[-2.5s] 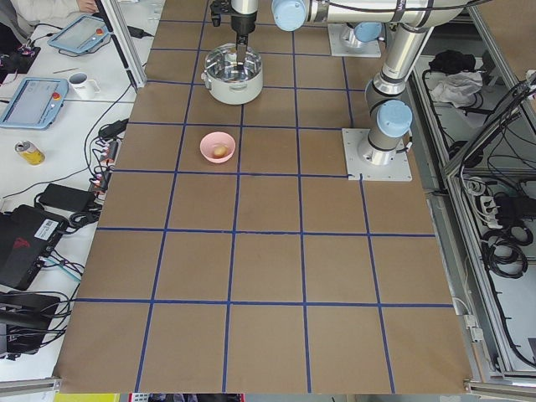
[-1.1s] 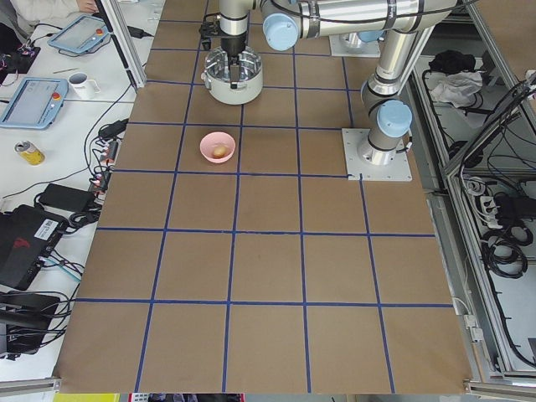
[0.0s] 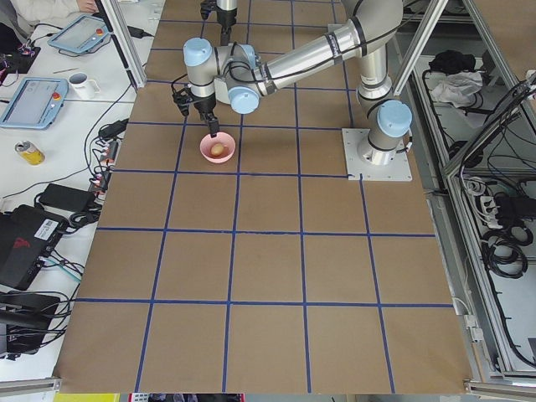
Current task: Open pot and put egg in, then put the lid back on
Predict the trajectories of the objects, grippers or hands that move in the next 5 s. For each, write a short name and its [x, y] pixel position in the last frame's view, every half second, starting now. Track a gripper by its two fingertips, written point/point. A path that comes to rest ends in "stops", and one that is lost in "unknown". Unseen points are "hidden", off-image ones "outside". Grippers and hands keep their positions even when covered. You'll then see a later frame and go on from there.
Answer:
glass pot lid: [233, 62] [233, 62] [233, 62] [232, 53] [230, 36] [229, 23] [231, 13] [232, 3] [232, 2] [232, 1] hidden
brown egg: [217, 150] [217, 151] [217, 151] [217, 152] [218, 152] [217, 152] [216, 152] [215, 152] [218, 140] [223, 122] [232, 85]
robot's left gripper: [214, 137]/[205, 121] [217, 147]/[207, 131] [223, 150]/[212, 135] [223, 154]/[212, 139] [226, 156]/[216, 142] [224, 158]/[215, 145] [223, 157]/[215, 145] [221, 156]/[216, 148] [220, 147]/[214, 139] [229, 119]/[225, 112] [233, 86]/[230, 79]
robot's right gripper: [225, 56]/[227, 45] [228, 59]/[230, 47] [230, 60]/[232, 50] [230, 58]/[231, 51] [228, 40]/[227, 33] [228, 16]/[226, 9] [227, 3]/outside outside stops

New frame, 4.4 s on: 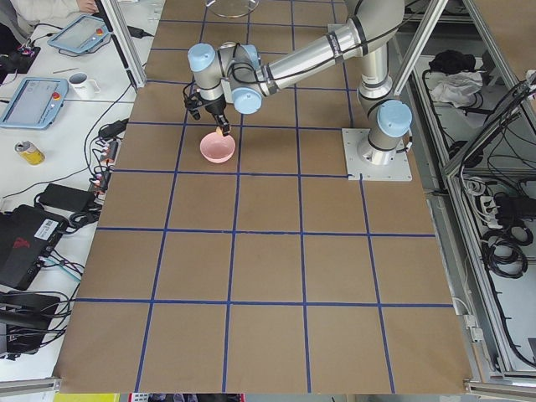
brown egg: [220, 131] [230, 94] [235, 71] [236, 61] [237, 64] [237, 67] [237, 70] [237, 73] [238, 75] stops
robot's left gripper: [227, 129]/[223, 122] [231, 94]/[228, 87] [236, 68]/[235, 61] [233, 68]/[233, 61] [233, 74]/[233, 66] [234, 73]/[234, 65] [235, 75]/[234, 68] [237, 77]/[236, 70] [238, 79]/[237, 71] [237, 79]/[236, 66] [234, 68]/[233, 53]

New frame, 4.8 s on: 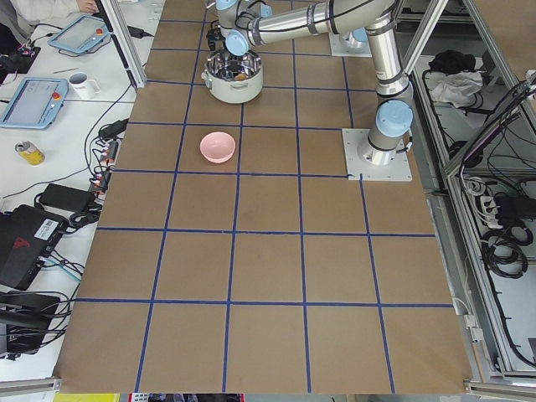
glass pot lid: hidden hidden [231, 21] [232, 28] [232, 44] [233, 59] stops
robot's left gripper: [236, 75]/[235, 61] [232, 58]/[232, 42] [228, 48]/[227, 32] [236, 42]/[236, 25] [243, 52]/[243, 34] [240, 69]/[239, 51] stops
robot's right gripper: outside [228, 0]/outside [229, 9]/[227, 3] [230, 30]/[229, 24] [231, 51]/[231, 44] [231, 56]/[230, 49] stops

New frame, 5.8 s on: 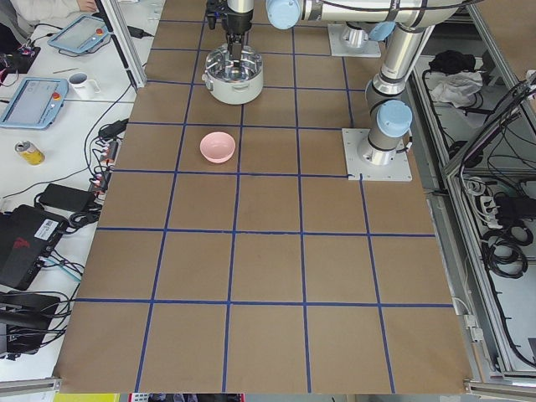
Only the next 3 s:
robot's right gripper: [232, 61]/[231, 55] [232, 61]/[230, 54] [233, 61]/[230, 52] [234, 46]/[231, 34] [234, 13]/[234, 1] outside outside

